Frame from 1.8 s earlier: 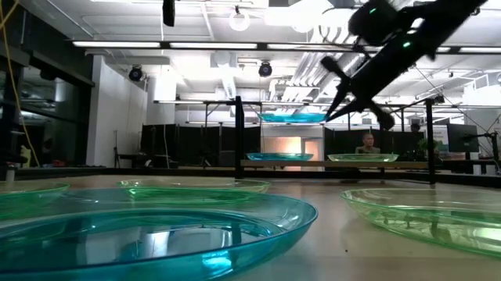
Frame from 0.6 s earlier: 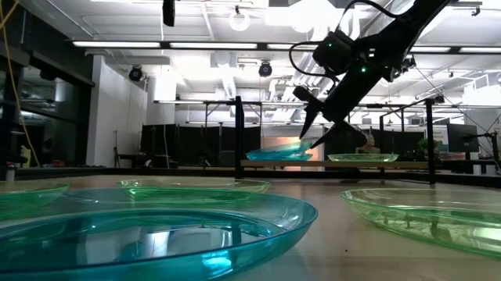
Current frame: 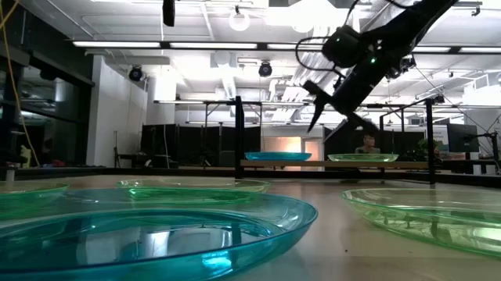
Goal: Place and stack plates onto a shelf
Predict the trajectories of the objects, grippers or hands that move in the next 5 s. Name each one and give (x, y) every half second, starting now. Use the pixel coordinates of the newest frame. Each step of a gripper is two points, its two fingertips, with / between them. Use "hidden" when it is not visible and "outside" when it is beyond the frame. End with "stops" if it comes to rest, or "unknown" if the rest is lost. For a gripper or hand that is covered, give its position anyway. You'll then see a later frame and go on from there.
green translucent plate: (194, 191) (194, 191) (194, 191) (194, 191) (195, 191) (203, 192) (231, 137) (238, 102) (240, 98) (243, 101) (245, 134)
blue translucent plate: (149, 236) (149, 236) (149, 236) (149, 236) (149, 236) (155, 236) (161, 237) stops
robot's left gripper: outside outside outside (167, 105)/(175, 93) (157, 178)/(171, 170) (164, 191)/(173, 186) (199, 136)/(199, 135) (202, 96)/(202, 96) (204, 101)/(204, 101) (205, 100)/(205, 100) (210, 98)/(212, 95)
robot's right gripper: (309, 131)/(322, 141) (316, 53)/(323, 71) (328, 17)/(333, 38) (336, 19)/(341, 39) (338, 22)/(343, 42) (339, 25)/(344, 44) (338, 25)/(344, 45) (311, 65)/(322, 86) (283, 91)/(296, 109) (284, 101)/(293, 113) (294, 109)/(294, 110)

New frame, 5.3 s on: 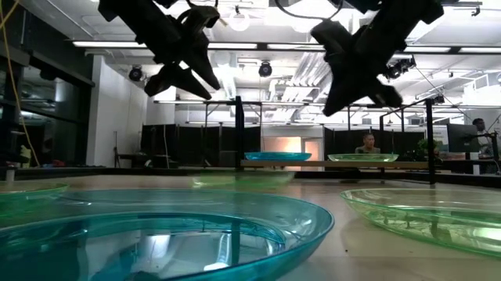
green translucent plate: (243, 180) (241, 186) (241, 186) (250, 183) (293, 174) (333, 132) (361, 138) (365, 145) (364, 150) (362, 154) (359, 157)
robot's left gripper: (211, 98)/(218, 90) (209, 74)/(216, 60) (194, 29)/(194, 29) (196, 37)/(196, 37) (195, 28)/(195, 28) (191, 21)/(191, 21) stops
robot's right gripper: (326, 114)/(326, 114) (304, 136)/(310, 141) (277, 175)/(297, 190) (288, 197)/(294, 200) (319, 159)/(319, 159) (375, 126)/(375, 126) (396, 131)/(396, 131) (396, 145)/(396, 145) (389, 140)/(398, 147) (376, 122)/(388, 130) (343, 97)/(354, 107)

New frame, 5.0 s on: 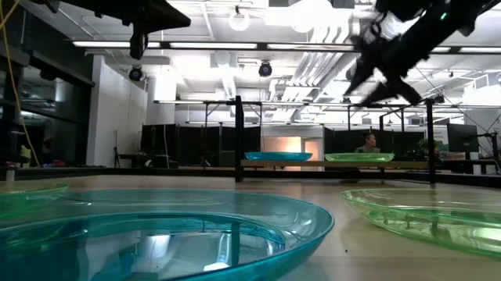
blue translucent plate: (161, 237) (161, 237) (161, 237) (161, 237) (161, 237) (164, 238) (154, 226) (154, 188) (205, 147) (257, 106) (286, 86)
robot's left gripper: (191, 24)/(191, 24) (193, 17)/(193, 17) (221, 34)/(218, 15) (192, 151)/(177, 125) (212, 167)/(205, 154) (185, 207)/(171, 197) (163, 212)/(162, 212) (221, 127)/(221, 126) (249, 84)/(249, 84) (246, 91)/(246, 91) (245, 92)/(246, 92)
robot's right gripper: (343, 97)/(354, 107) (344, 57)/(349, 73) (343, 58)/(349, 73) (349, 65)/(354, 80) (355, 70)/(359, 85) (355, 72)/(360, 86) (354, 77)/(359, 90) (353, 76)/(358, 89) (348, 75)/(354, 89) (342, 73)/(348, 87) (342, 72)/(348, 87)

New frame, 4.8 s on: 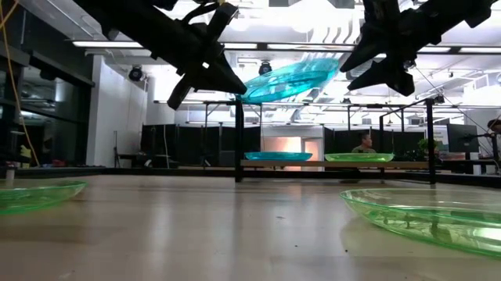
blue translucent plate: (288, 81) (283, 93) (291, 108) (297, 123) (282, 132) (283, 138) (283, 145) (286, 147) (284, 148) stops
robot's left gripper: (246, 92)/(246, 91) (245, 92)/(245, 92) (241, 128)/(241, 128) (266, 136)/(266, 136) (256, 139)/(256, 139) (256, 137)/(257, 135) (257, 141)/(262, 132) (269, 143)/(273, 133) (270, 136)/(273, 127) (267, 142)/(272, 133) (273, 137)/(275, 128)

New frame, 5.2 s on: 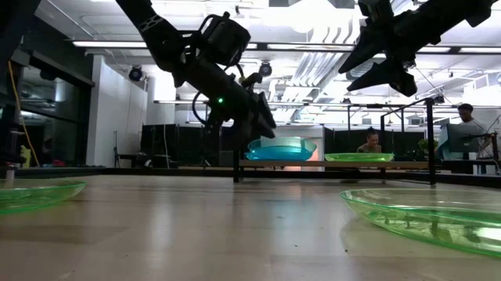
blue translucent plate: (279, 155) (279, 155) (288, 156) (295, 156) stops
green translucent plate: (359, 157) (359, 157) (368, 157) (374, 157) stops
blue translucent plate: (282, 148) (279, 145) (289, 152) (295, 155) stops
green translucent plate: (438, 220) (438, 220) (438, 220) (438, 220) (438, 220) (438, 220) (438, 220) (438, 220) (438, 209) (435, 200) (432, 222)
black-framed wooden shelf: (334, 141) (333, 141) (346, 141) (355, 140) stops
robot's left gripper: (273, 136)/(274, 128) (276, 131)/(277, 123) (283, 123)/(283, 115) (315, 80)/(316, 68) (299, 35)/(301, 19) (227, 31)/(231, 20) (227, 33)/(231, 22) (226, 34)/(231, 23) (227, 34)/(231, 23) (225, 39)/(230, 28) (225, 43)/(230, 33)
robot's right gripper: (340, 74)/(347, 88) (340, 74)/(347, 88) (339, 74)/(347, 88) (339, 73)/(346, 87) (338, 64)/(345, 80) (343, 19)/(346, 43) outside outside outside (471, 160)/(471, 160) (473, 121)/(474, 122)

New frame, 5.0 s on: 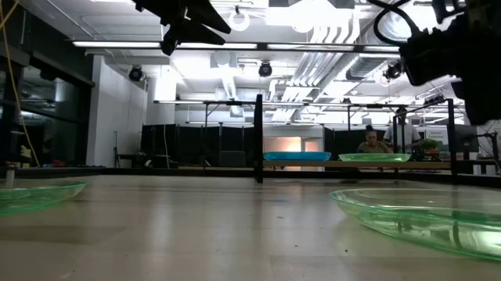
green translucent plate: (432, 222) (432, 222) (427, 224) (426, 201) (439, 119) (399, 128) (352, 116) (369, 133) (377, 143) (378, 149) (380, 152)
robot's right gripper: (473, 121)/(474, 122) outside (497, 204)/outside (498, 214)/(498, 215) outside (435, 129)/(435, 129) (387, 119)/(387, 119) (399, 129)/(399, 129) (403, 136)/(403, 136) (396, 137)/(408, 144) (388, 132)/(402, 139)

